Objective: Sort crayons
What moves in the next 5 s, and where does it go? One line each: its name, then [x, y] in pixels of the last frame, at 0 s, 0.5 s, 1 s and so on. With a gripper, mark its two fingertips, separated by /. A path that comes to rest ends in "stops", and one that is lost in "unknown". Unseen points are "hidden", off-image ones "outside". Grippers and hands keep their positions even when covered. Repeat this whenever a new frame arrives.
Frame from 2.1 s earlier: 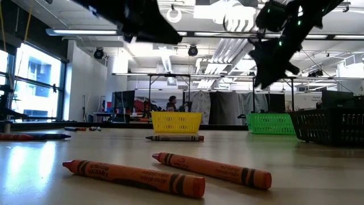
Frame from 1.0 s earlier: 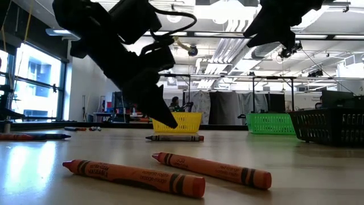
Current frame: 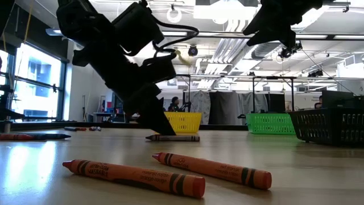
orange crayon: [175, 137] [176, 136] [176, 136] [180, 112] [187, 72] [193, 46] [197, 21] [197, 0] hidden hidden [272, 116]
robot's left gripper: [173, 137]/[175, 139] [167, 142]/[167, 142] [173, 137]/[173, 137] [181, 116]/[181, 116] [186, 70]/[186, 70] [192, 42]/[192, 42] [198, 18]/[198, 18] outside outside outside outside
robot's right gripper: [245, 35]/[248, 44] [245, 35]/[248, 44] [245, 35]/[248, 44] [247, 37]/[250, 46] [255, 53]/[258, 60] [249, 7]/[248, 21] outside outside outside outside outside

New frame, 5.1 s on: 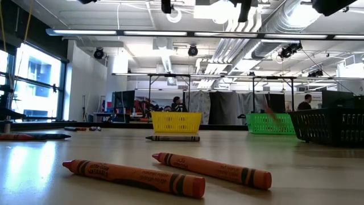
orange crayon: [272, 116] [272, 130] [273, 136] [274, 136] [276, 136] [276, 136] [276, 136] [274, 136] [294, 120] [319, 99] [336, 92]
robot's left gripper: outside [189, 60]/[189, 60] [155, 96]/[155, 99] [163, 106]/[162, 112] [158, 108]/[158, 113] [154, 108]/[153, 113] [151, 108]/[150, 113] [146, 107]/[145, 113] [144, 108]/[143, 113] [142, 109]/[141, 114] [142, 110]/[142, 115]
robot's right gripper: outside outside/[214, 1] [230, 27]/[232, 39] [262, 56]/[267, 61] [264, 88]/[270, 91] [266, 117]/[273, 118] [269, 136]/[277, 136] [272, 140]/[275, 140] [248, 121]/[248, 121] [285, 53]/[285, 53] [335, 98]/[335, 98]

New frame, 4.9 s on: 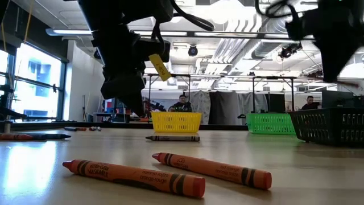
black crayon: [173, 138] [173, 138] [173, 138] [173, 138] [173, 138] [173, 138] [167, 138] [158, 123] [160, 83] [165, 49] [180, 37]
robot's left gripper: [142, 110]/[142, 115] [142, 110]/[143, 115] [145, 110]/[146, 115] [178, 116]/[178, 119] [180, 128]/[180, 130] [175, 149]/[175, 152] [165, 154]/[165, 154] [155, 130]/[155, 130] [170, 73]/[170, 73] [163, 49]/[163, 49] [171, 48]/[171, 48]
robot's right gripper: [331, 86]/[331, 86] [342, 113]/[342, 113] [328, 89]/[330, 91] [295, 41]/[295, 47] [304, 42]/[304, 48] [305, 42]/[304, 48] [313, 42]/[312, 49] [323, 44]/[321, 49] [294, 30]/[296, 33] [285, 32]/[289, 33] [258, 32]/[260, 33]

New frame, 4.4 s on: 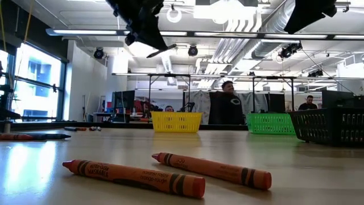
black crayon: [162, 51] [177, 39] [193, 27] [206, 18] [219, 10] [222, 10] [221, 12] [223, 23] [227, 40] hidden hidden
robot's left gripper: [164, 50]/[164, 50] [168, 48]/[168, 48] [194, 28]/[194, 28] [219, 3]/[219, 3] [223, 2]/[223, 2] [223, 4]/[223, 4] [223, 7]/[223, 7] [222, 10]/[224, 8] [219, 26]/[223, 20] [218, 37]/[222, 32] [200, 71]/[203, 68]
robot's right gripper: [286, 32]/[290, 34] [265, 31]/[268, 31] [237, 37]/[238, 40] [235, 12]/[234, 19] [232, 13]/[230, 24] [216, 14]/[216, 25] [210, 20]/[211, 24] [211, 24]/[211, 24] [249, 81]/[250, 81] [271, 110]/[272, 110] [268, 111]/[272, 112]

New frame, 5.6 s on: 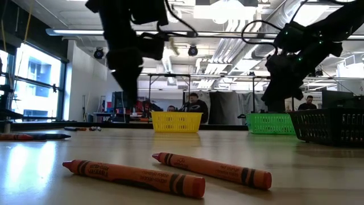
robot's left gripper: [134, 105]/[134, 106] [100, 105]/[103, 108] [106, 108]/[111, 109] [83, 116]/[89, 117] [76, 116]/[79, 118] [77, 116]/[78, 118] [83, 117]/[84, 118] [77, 123]/[83, 124] [72, 122]/[79, 123] [70, 121]/[78, 123] [67, 121]/[75, 123]
robot's right gripper: [262, 99]/[265, 103] [256, 81]/[258, 87] [257, 78]/[258, 84] [257, 78]/[258, 84] [260, 81]/[261, 86] [259, 80]/[260, 86] [258, 79]/[259, 85] [259, 80]/[260, 86] [264, 86]/[264, 90] [268, 90]/[268, 94] [269, 91]/[269, 94]

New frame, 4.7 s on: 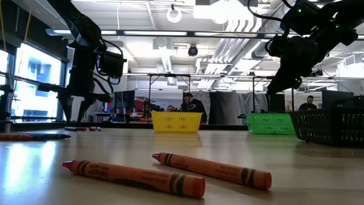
dark blue crayon: [71, 129] [71, 129] [71, 129] [71, 129] [74, 126] [75, 115] [125, 85] [158, 54] [176, 55] [177, 83] hidden
orange crayon: [80, 129] [80, 129] [80, 129] [80, 129] [89, 129] stops
robot's left gripper: [70, 121]/[78, 123] [69, 122]/[77, 123] [68, 123]/[76, 124] [65, 132]/[73, 133] [67, 132]/[68, 132] [74, 118]/[74, 118] [124, 90]/[124, 90] [159, 54]/[159, 54] [176, 60]/[176, 60] [177, 91]/[177, 91] [175, 102]/[175, 102]
robot's right gripper: [268, 90]/[268, 93] [270, 91]/[269, 94] [270, 91]/[270, 95] [270, 91]/[270, 95] [270, 91]/[270, 95] [270, 91]/[270, 95] [266, 88]/[266, 92] [257, 85]/[260, 89] stops

